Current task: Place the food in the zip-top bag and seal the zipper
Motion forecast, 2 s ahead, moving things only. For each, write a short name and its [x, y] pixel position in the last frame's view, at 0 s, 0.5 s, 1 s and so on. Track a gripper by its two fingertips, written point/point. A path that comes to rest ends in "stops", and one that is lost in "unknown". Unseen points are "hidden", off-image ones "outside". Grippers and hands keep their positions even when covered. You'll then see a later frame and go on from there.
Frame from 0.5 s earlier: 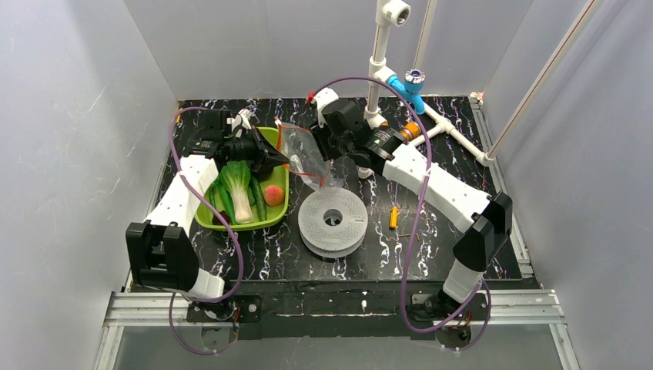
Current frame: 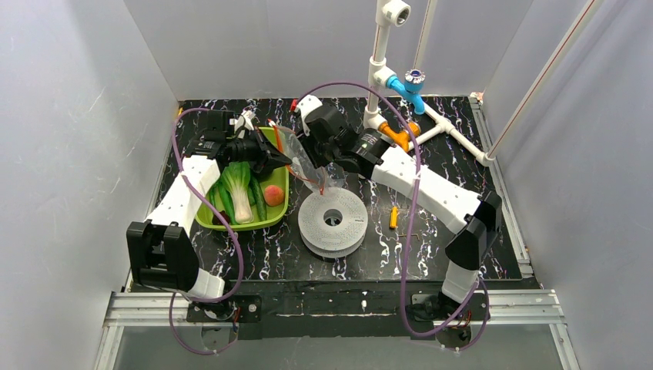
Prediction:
robot's left gripper: [291, 162]/[291, 161] [289, 171]/[290, 170] [289, 179]/[289, 179] [289, 177]/[296, 170] [234, 171]/[263, 161]
robot's right gripper: [311, 153]/[319, 148] [335, 139]/[335, 139] [341, 135]/[341, 135] [335, 140]/[335, 140] [332, 143]/[332, 143]

